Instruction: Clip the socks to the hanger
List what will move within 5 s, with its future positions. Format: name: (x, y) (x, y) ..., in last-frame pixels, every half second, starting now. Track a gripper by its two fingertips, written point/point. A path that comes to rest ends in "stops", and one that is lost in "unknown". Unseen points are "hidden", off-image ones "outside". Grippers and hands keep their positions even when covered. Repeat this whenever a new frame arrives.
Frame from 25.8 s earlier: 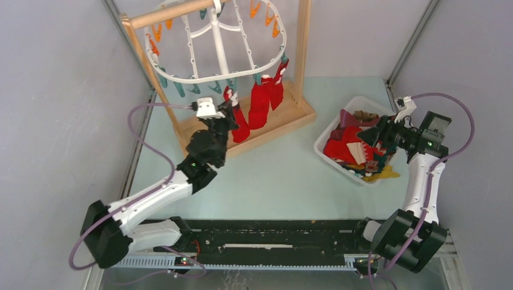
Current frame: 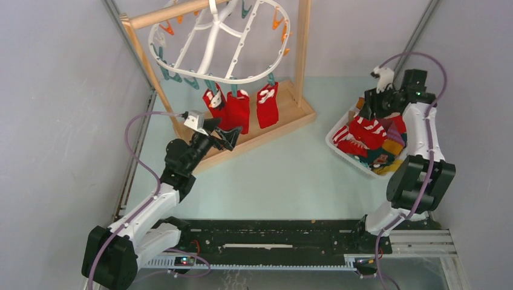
red sock: (369, 132) (368, 133) (367, 134) (367, 135) (366, 136) (366, 137) (365, 137) (362, 130) (341, 131) (314, 150) (300, 165)
robot's left gripper: (222, 118)/(240, 126) (223, 119)/(241, 127) (215, 120)/(235, 126) (212, 122)/(232, 129) (213, 122)/(233, 129) (217, 126)/(236, 132) (224, 132)/(239, 134) (232, 137)/(245, 142) (255, 144)/(268, 163) (272, 147)/(285, 168) (278, 153)/(288, 175)
robot's right gripper: (360, 115)/(370, 111) (367, 119)/(379, 114) (372, 120)/(372, 120) (389, 103)/(389, 103) (384, 114)/(394, 111) (348, 129)/(359, 120) (350, 136)/(358, 130) (361, 126)/(361, 126) (342, 131)/(342, 131) (315, 150)/(315, 150) (306, 163)/(306, 163)

